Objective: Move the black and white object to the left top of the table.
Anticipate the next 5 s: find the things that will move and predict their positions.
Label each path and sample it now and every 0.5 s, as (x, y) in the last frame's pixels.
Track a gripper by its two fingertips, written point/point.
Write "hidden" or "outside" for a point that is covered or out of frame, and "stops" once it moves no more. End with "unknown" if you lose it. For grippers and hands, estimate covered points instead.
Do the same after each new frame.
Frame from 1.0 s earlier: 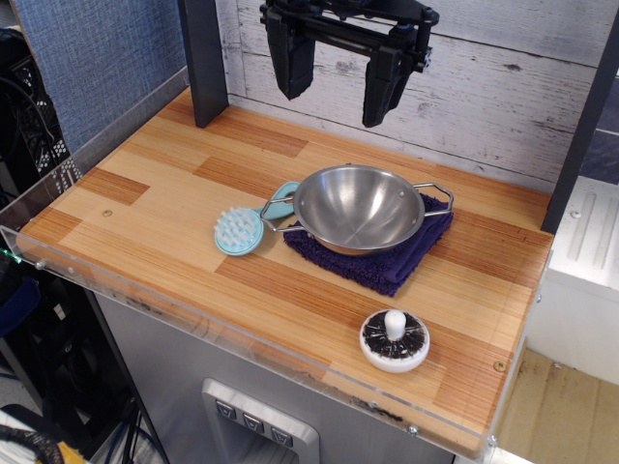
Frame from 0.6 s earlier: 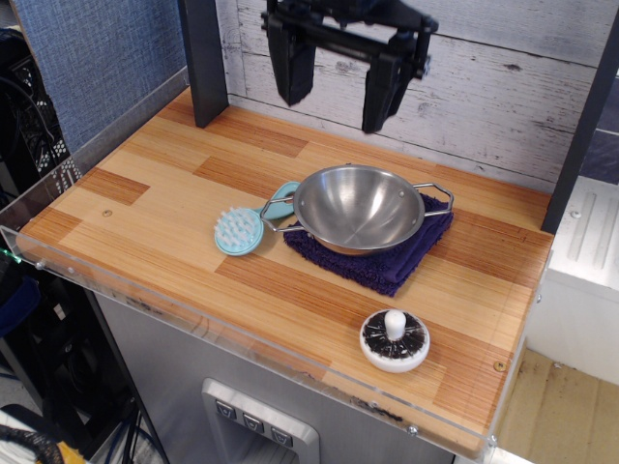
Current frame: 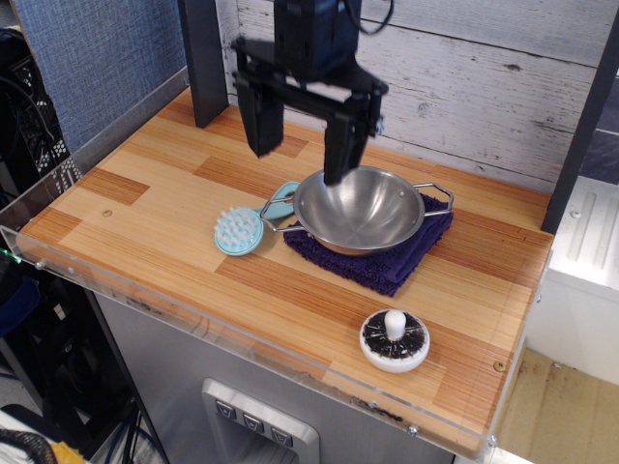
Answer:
black and white toy mushroom: (395, 340) (395, 340) (395, 340) (395, 340) (389, 335) (384, 324) (390, 278) (283, 104) (153, 95) (157, 119) (161, 144)
black robot gripper: (263, 153)/(334, 182) (299, 232)/(368, 280) (317, 294)/(379, 345) (336, 307)/(402, 356) (339, 325)/(401, 374) (340, 322)/(403, 370) (348, 278)/(414, 323) (242, 108)/(314, 136) (120, 104)/(182, 123) (125, 128)/(181, 147) (130, 152)/(181, 171)

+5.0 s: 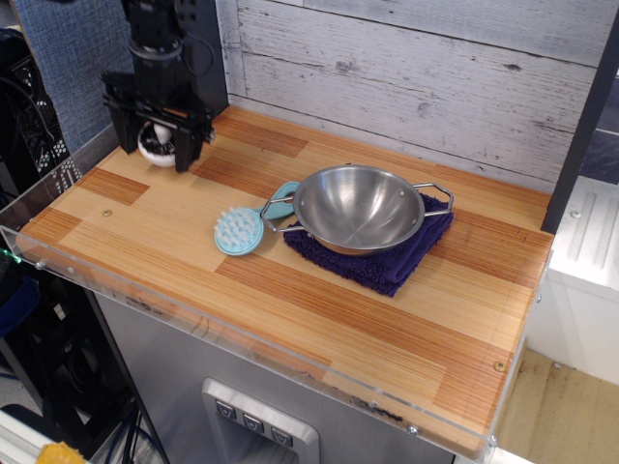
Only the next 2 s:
black robot gripper: (130, 152)/(181, 171) (125, 151)/(177, 169) (122, 157)/(175, 171) (136, 130)/(192, 143) (161, 76)/(222, 89)

